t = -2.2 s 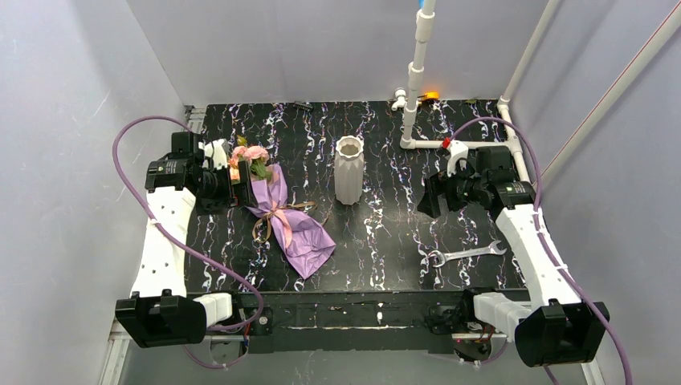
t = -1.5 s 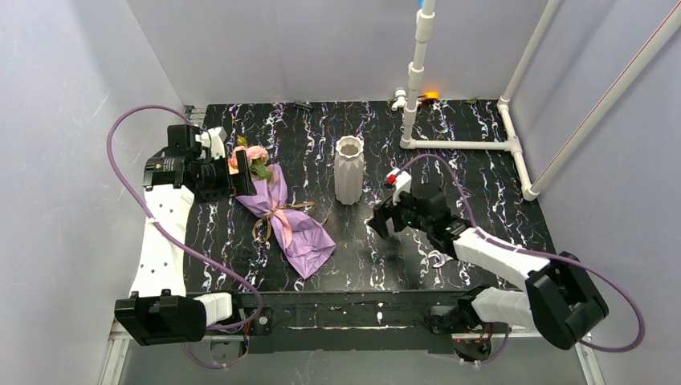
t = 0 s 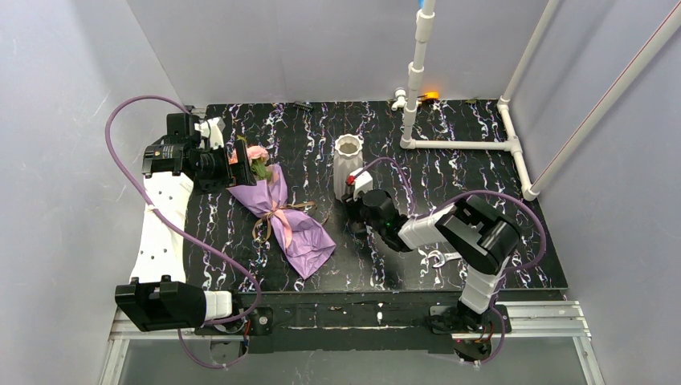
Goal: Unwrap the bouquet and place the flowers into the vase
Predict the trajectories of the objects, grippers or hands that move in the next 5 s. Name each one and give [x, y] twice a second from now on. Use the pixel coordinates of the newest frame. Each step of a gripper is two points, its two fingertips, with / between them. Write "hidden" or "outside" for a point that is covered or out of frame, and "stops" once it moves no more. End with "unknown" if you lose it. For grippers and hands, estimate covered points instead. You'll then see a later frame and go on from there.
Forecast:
white ribbed vase: [348, 168] [338, 160] [326, 146] [319, 130] [317, 125] [316, 120] stops
left gripper: [252, 184]/[234, 186] [252, 184]/[234, 186] [252, 186]/[234, 188] [254, 186]/[235, 188] [253, 192]/[234, 194] [252, 199]/[233, 201] [257, 217]/[237, 216] [261, 220]/[246, 228] [257, 221]/[243, 226] [260, 216]/[249, 222] [268, 218]/[257, 225]
right gripper: [345, 205]/[356, 221] [335, 197]/[346, 212] [323, 182]/[334, 196] [315, 167]/[324, 180] [311, 171]/[321, 183] [307, 178]/[319, 188] [305, 198]/[319, 204] [315, 222]/[327, 228] [324, 232]/[338, 234] [313, 219]/[324, 224] [333, 214]/[345, 218]

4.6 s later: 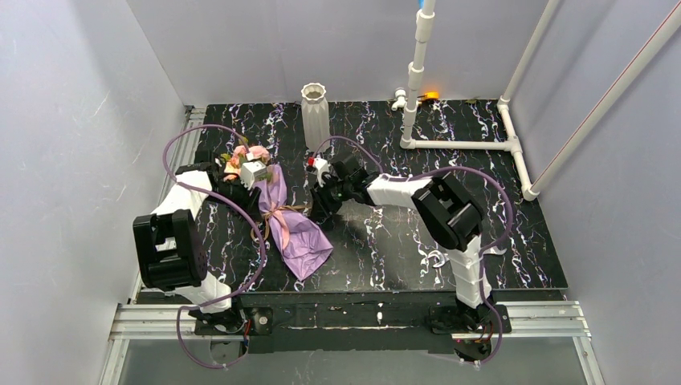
flower bouquet in purple paper: [279, 211] [293, 216] [302, 220] stops
thin tan ribbon: [278, 218] [291, 224] [300, 228] stops
left gripper: [261, 216]/[250, 221] [270, 218]/[258, 226] [273, 222]/[261, 230] [270, 227]/[259, 234] [276, 232]/[266, 240] [282, 234]/[271, 241] [285, 231]/[272, 237] [287, 229]/[274, 236] [290, 231]/[279, 237] [293, 232]/[284, 238] [287, 229]/[278, 235]
right gripper: [312, 217]/[322, 222] [336, 214]/[348, 217] [348, 215]/[362, 216] [338, 221]/[353, 221] [331, 220]/[346, 220] [331, 219]/[346, 219] [332, 220]/[347, 220] [330, 223]/[345, 222] [326, 227]/[340, 225] [322, 230]/[335, 229] [323, 232]/[335, 230]

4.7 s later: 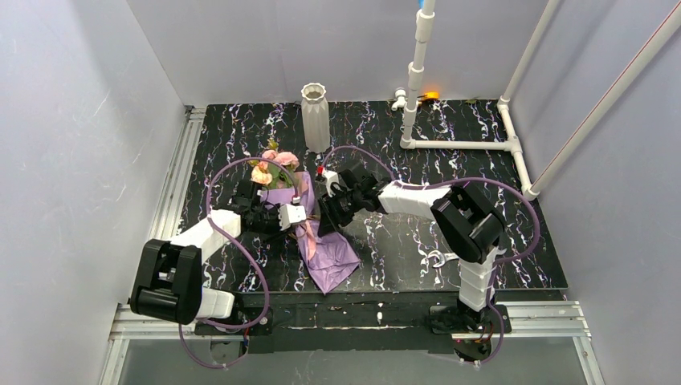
thin tan ribbon: [301, 224] [300, 223] [298, 222] [297, 221] [278, 214] [272, 212] [277, 222] [279, 226] stops
left gripper: [294, 233]/[285, 238] [284, 227]/[275, 233] [274, 221]/[265, 227] [264, 216]/[254, 222] [227, 196]/[220, 205] [209, 190]/[203, 196] [225, 195]/[214, 206] [249, 213]/[237, 225] [272, 235]/[261, 244] [295, 256]/[285, 263] [302, 263]/[293, 270]
right gripper: [320, 232]/[333, 230] [324, 233]/[336, 231] [327, 233]/[339, 232] [331, 234]/[342, 233] [335, 236]/[347, 234] [337, 237]/[350, 235] [327, 247]/[343, 244] [326, 248]/[342, 245] [327, 244]/[343, 242] stops

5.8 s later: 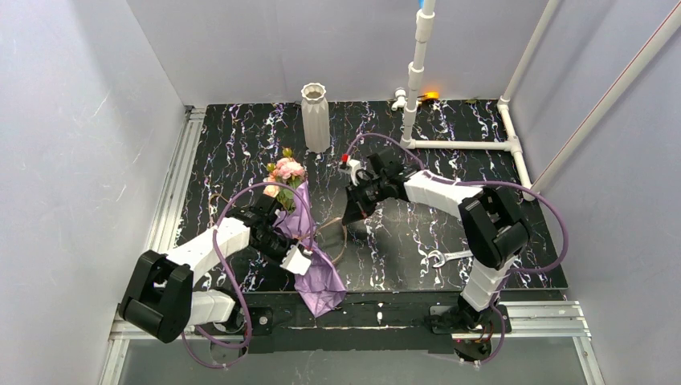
flower bouquet in purple paper: [301, 232] [305, 233] [305, 233] [305, 233] [309, 231] [312, 231] [314, 231] [316, 231] [318, 230] stops
thin tan ribbon: [304, 234] [327, 223] [318, 230] [310, 233] [307, 232] [304, 233] [301, 234] [298, 235] [299, 236] [300, 232] [298, 230]
left gripper: [298, 266]/[288, 272] [298, 236]/[290, 245] [296, 237]/[288, 246] [298, 237]/[289, 246] [297, 233]/[289, 240] [300, 232]/[293, 240] [304, 233]/[296, 240] [308, 234]/[300, 240] [311, 231]/[302, 238] [310, 217]/[298, 226] [304, 209]/[291, 218]
right gripper: [343, 222]/[348, 223] [394, 193]/[400, 196] [357, 228]/[374, 225] [328, 248]/[344, 244] [329, 245]/[340, 243] [332, 244]/[341, 242] [335, 243]/[343, 241] [337, 243]/[346, 240] [340, 242]/[348, 240] [344, 241]/[353, 240] [344, 239]/[354, 239]

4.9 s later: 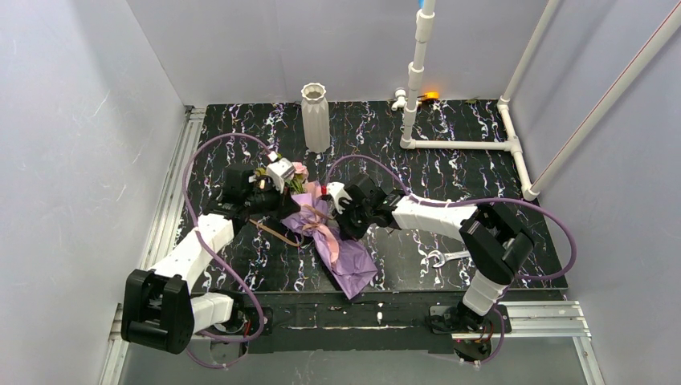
left gripper: [300, 207]/[287, 217] [319, 214]/[302, 223] [302, 228]/[286, 238] [302, 244]/[286, 254] [308, 244]/[295, 252] [316, 244]/[305, 250] [321, 244]/[311, 250] [320, 243]/[310, 250] [319, 241]/[309, 249] [317, 232]/[306, 240] [317, 235]/[305, 242]
right gripper: [344, 238]/[353, 238] [347, 243]/[357, 242] [347, 239]/[362, 236] [332, 248]/[348, 244] [335, 250]/[347, 247] stops

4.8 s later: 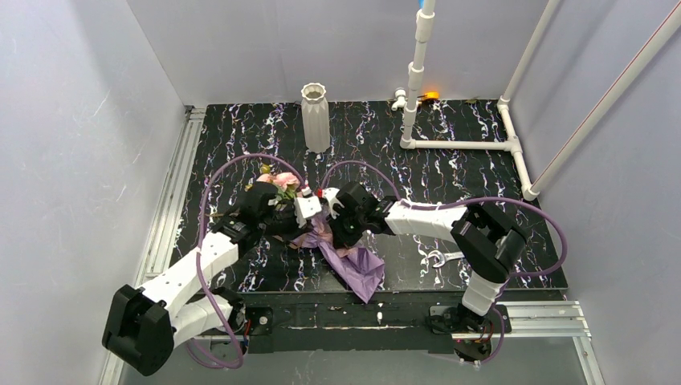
thin tan ribbon: [294, 236] [294, 238] [293, 243] [289, 260] [290, 261] [294, 259] [297, 256] [298, 258] stops
left gripper: [313, 228]/[300, 236] [322, 244]/[311, 249] [319, 248]/[309, 255] [315, 245]/[305, 251] [314, 249]/[305, 256] [317, 263]/[309, 271] [320, 277]/[311, 284] [318, 281]/[309, 288] [334, 267]/[320, 276] [335, 258]/[322, 269] [333, 249]/[322, 263]
right gripper: [336, 248]/[346, 247] [340, 248]/[350, 247] [342, 248]/[351, 247] [342, 248]/[351, 247] [342, 248]/[351, 247] [343, 247]/[353, 246] [345, 246]/[355, 245] [346, 247]/[356, 246] [348, 246]/[357, 245] stops

